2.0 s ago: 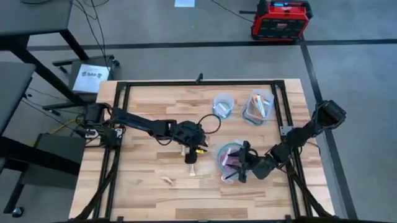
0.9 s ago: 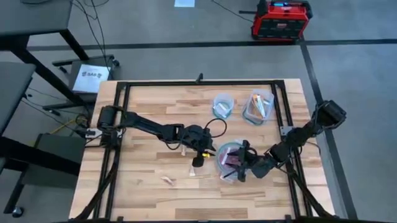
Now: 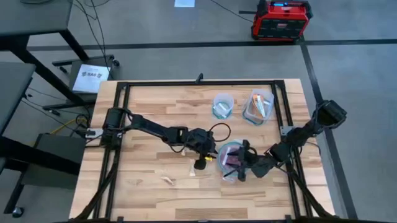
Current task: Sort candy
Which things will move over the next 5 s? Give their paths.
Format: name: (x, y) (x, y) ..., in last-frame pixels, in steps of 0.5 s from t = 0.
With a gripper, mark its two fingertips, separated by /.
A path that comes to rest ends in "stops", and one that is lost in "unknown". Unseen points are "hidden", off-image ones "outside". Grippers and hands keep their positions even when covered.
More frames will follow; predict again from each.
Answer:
large round container with blue-rimmed lid: (233, 160) (233, 159) (232, 155) (233, 153) (235, 154) (235, 152) (236, 151) (234, 151) (235, 153) stops
left gripper: (216, 159)/(218, 154) (216, 159)/(218, 154) (217, 161)/(219, 156) (219, 160)/(221, 155) (221, 154)/(223, 149) (221, 152)/(223, 147) (221, 149)/(223, 145) (218, 148)/(220, 144) (219, 152)/(220, 147) stops
right gripper: (226, 164)/(227, 154) (225, 163)/(227, 153) (224, 161)/(226, 151) (228, 160)/(231, 151) (237, 162)/(240, 153) (235, 157)/(238, 147) (233, 152)/(236, 142) (227, 153)/(232, 144) (227, 155)/(232, 146) (229, 158)/(233, 148) (231, 157)/(235, 148)

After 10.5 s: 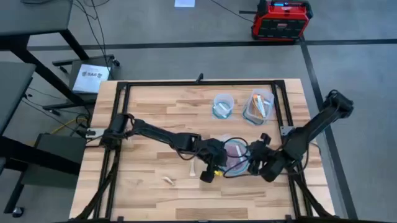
large round container with blue-rimmed lid: (234, 156) (231, 156) (238, 155) (239, 155) (239, 155) (240, 156) (245, 159) (257, 156) stops
left gripper: (224, 172)/(226, 168) (217, 151)/(219, 147) (224, 172)/(226, 167) (224, 166)/(226, 162) (224, 160)/(226, 156) (222, 156)/(224, 151) (208, 153)/(211, 146) (189, 148)/(193, 136) (183, 143)/(186, 132) (181, 142)/(183, 132) (181, 142)/(182, 133)
right gripper: (245, 156)/(247, 147) (233, 165)/(236, 158) (241, 159)/(243, 149) (237, 159)/(240, 150) (234, 160)/(236, 151) (232, 160)/(234, 152) (239, 161)/(241, 152) (245, 156)/(248, 147) (218, 150)/(219, 142) (206, 146)/(206, 138) (205, 143)/(204, 135)

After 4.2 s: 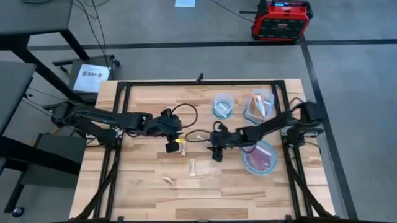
white wrapped candy: (202, 140) (200, 139) (199, 138) (199, 138) hidden hidden hidden hidden (223, 108) stops
left gripper: (182, 142)/(184, 132) (181, 142)/(183, 132) (180, 142)/(181, 132) (177, 141)/(179, 131) (176, 141)/(178, 131) (176, 141)/(178, 131) (177, 141)/(178, 130) (180, 142)/(181, 131) (189, 146)/(188, 137) (186, 149)/(184, 146) (210, 131)/(210, 127)
right gripper: (207, 148)/(207, 139) (206, 145)/(205, 137) (202, 143)/(202, 135) (198, 141)/(199, 136) (204, 131)/(204, 128) (217, 112)/(217, 109) (225, 104)/(225, 99) (224, 111)/(225, 102) (223, 121)/(226, 111) (223, 125)/(226, 114) (228, 121)/(230, 111)

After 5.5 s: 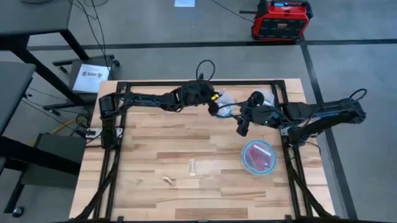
white wrapped candy: (220, 94) (226, 104) stops
white wrapped candy: (192, 167) (192, 167) (192, 167) (192, 167) hidden hidden (225, 88) (224, 101) (224, 104) stops
left gripper: (220, 96)/(218, 94) (221, 107)/(221, 100) (195, 163)/(202, 155) (184, 179)/(196, 168) (188, 171)/(193, 168) (206, 145)/(208, 143) (221, 100)/(221, 97) (205, 112)/(208, 104) (181, 158)/(188, 149) (167, 188)/(174, 180) (172, 186)/(176, 182)
right gripper: (233, 116)/(236, 105) (231, 118)/(236, 107) (233, 129)/(236, 118) (233, 129)/(236, 118) (233, 131)/(236, 119) (233, 128)/(237, 117) (234, 124)/(240, 113) (235, 123)/(241, 112) (235, 125)/(241, 114) (235, 127)/(240, 115) (234, 128)/(240, 117)

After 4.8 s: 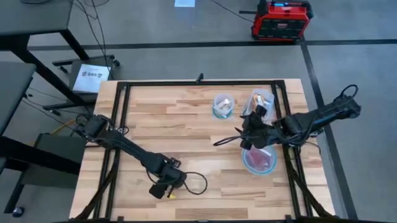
left gripper: (168, 186)/(172, 182) (179, 185)/(182, 181) (219, 105)/(220, 102) (221, 101)/(223, 95) (219, 110)/(223, 102) (218, 114)/(222, 106) (218, 114)/(222, 108) (205, 120)/(210, 112) (196, 128)/(200, 120) (189, 137)/(193, 127) (182, 145)/(185, 135)
right gripper: (234, 128)/(240, 116) (234, 129)/(239, 118) (237, 131)/(243, 120) (238, 135)/(244, 125) (238, 137)/(243, 127) (238, 138)/(243, 128) (238, 138)/(244, 128) (238, 135)/(243, 125) (231, 130)/(235, 120) (223, 124)/(226, 115) (216, 118)/(216, 109)

